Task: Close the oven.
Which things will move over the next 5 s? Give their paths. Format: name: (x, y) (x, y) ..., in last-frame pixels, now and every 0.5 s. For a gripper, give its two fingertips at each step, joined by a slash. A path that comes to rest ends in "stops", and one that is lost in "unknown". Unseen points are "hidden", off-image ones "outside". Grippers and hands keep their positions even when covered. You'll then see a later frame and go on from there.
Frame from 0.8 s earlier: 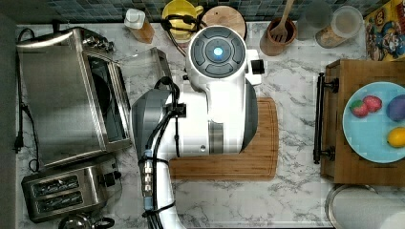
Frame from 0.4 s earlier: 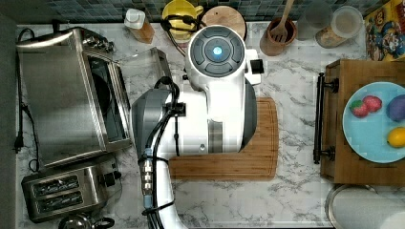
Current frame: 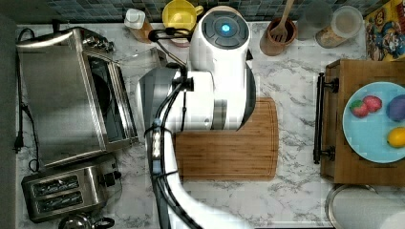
glass toaster oven door: (149, 95) (149, 95) (149, 95) (149, 95) (149, 95) (149, 95) (149, 95) (149, 95) (146, 96) (140, 96) (133, 97)
gripper: (199, 95)/(194, 93) (196, 93)/(191, 93) (206, 94)/(201, 94) (195, 83)/(190, 84) (188, 86)/(184, 87) (188, 88)/(183, 89) (179, 89)/(175, 89) (177, 92)/(174, 92) (177, 92)/(173, 92) (177, 91)/(173, 91) (163, 89)/(158, 91)

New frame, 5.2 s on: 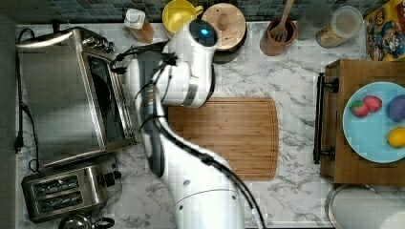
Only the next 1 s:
glass toaster oven door: (131, 97) (122, 99) (113, 100)
gripper: (155, 87)/(151, 89) (131, 85)/(126, 87) (95, 91)/(90, 94)

